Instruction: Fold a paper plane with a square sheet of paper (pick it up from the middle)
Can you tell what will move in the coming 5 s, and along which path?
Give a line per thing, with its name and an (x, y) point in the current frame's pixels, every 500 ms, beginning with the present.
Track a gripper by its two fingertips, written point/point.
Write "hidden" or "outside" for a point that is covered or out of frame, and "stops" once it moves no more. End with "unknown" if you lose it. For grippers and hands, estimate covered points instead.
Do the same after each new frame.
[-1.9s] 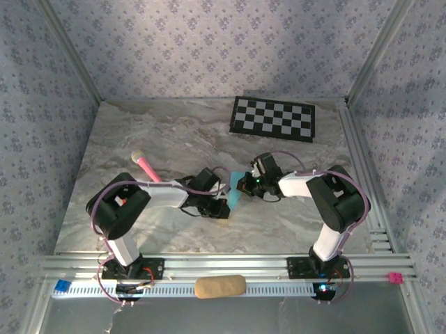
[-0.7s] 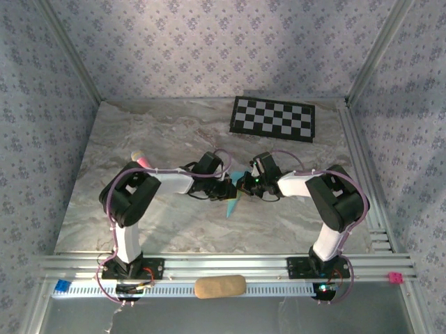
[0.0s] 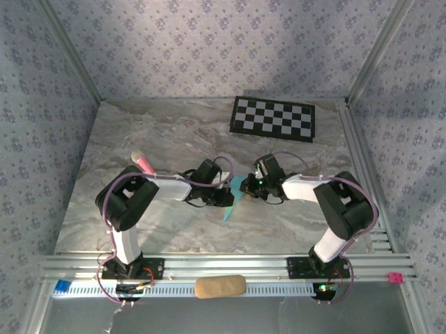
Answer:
robot's right gripper: (241, 189)/(242, 190) (239, 191)/(240, 191) (238, 192)/(239, 193) (250, 184)/(251, 184) (241, 181)/(243, 181) (237, 193)/(238, 193) (238, 193)/(238, 193) (252, 184)/(253, 185) (241, 184)/(241, 184) (242, 192)/(242, 192) (242, 191)/(242, 192)

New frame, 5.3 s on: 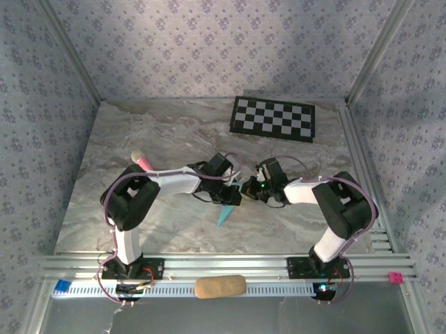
robot's left gripper: (239, 205)/(240, 205) (236, 209)/(237, 209) (230, 214)/(231, 214) (219, 223)/(221, 224) (209, 231)/(210, 231) (218, 206)/(220, 206) (226, 207)/(227, 207) (227, 207)/(227, 207) (228, 206)/(228, 206) (229, 204)/(234, 204) (216, 201)/(221, 200)
robot's right gripper: (242, 191)/(242, 191) (242, 191)/(242, 191) (242, 192)/(242, 192) (242, 192)/(242, 192) (242, 192)/(242, 192) (242, 192)/(242, 192) (242, 191)/(242, 191) (233, 193)/(233, 193) (254, 180)/(255, 180) (250, 179)/(254, 181) (247, 194)/(251, 196)

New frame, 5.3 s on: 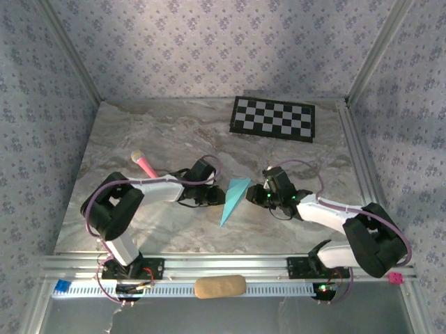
blue folded paper plane: (234, 196) (235, 196) (236, 196) (235, 194) (230, 190) (227, 188) (228, 192) (229, 195) (229, 195) (229, 195) (224, 193)
robot's left gripper: (219, 203)/(224, 202) (224, 203)/(230, 202) (227, 205)/(232, 204) (232, 204)/(233, 204) (226, 193)/(227, 193) (223, 195)/(224, 195) (223, 198)/(224, 198) (224, 200)/(227, 200) stops
robot's right gripper: (247, 195)/(251, 197) (246, 198)/(250, 200) (243, 198)/(247, 200) (243, 198)/(247, 199) (240, 190)/(247, 193) (231, 187)/(238, 191) (232, 193)/(235, 194) (233, 196)/(234, 197) (233, 196)/(234, 196) (233, 196)/(234, 196) (234, 195)/(238, 197)

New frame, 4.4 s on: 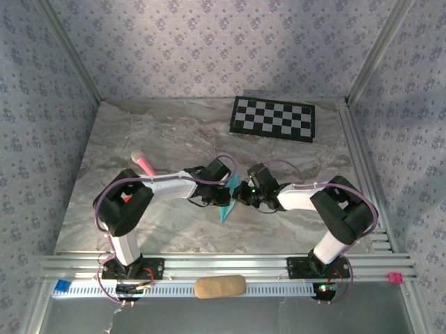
blue folded paper plane: (229, 195) (226, 194) (221, 191) (220, 188) (220, 188) (222, 184) stops
robot's left gripper: (224, 202)/(227, 203) (227, 202)/(227, 203) (217, 195)/(217, 195) (215, 196)/(216, 196) (215, 195)/(218, 195) (215, 193)/(223, 193) (216, 191)/(225, 191) (215, 190)/(226, 189) (209, 184)/(222, 183) (136, 169)/(162, 161) (114, 172)/(138, 164)
robot's right gripper: (233, 196)/(234, 196) (234, 196)/(236, 197) (244, 189)/(250, 192) (248, 191)/(254, 195) (248, 191)/(254, 195) (251, 191)/(257, 194) (254, 190)/(260, 193) (256, 191)/(261, 194) (264, 188)/(273, 192) (300, 167)/(320, 170) (296, 163)/(316, 162)

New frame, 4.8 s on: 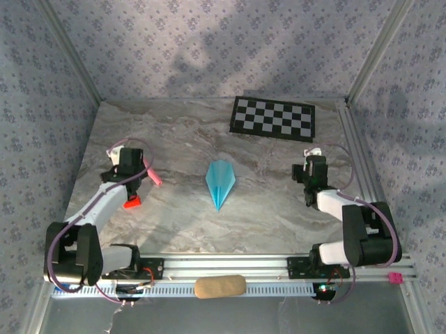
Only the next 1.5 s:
robot's left gripper: (110, 177)/(135, 167) (124, 162)/(148, 159) stops

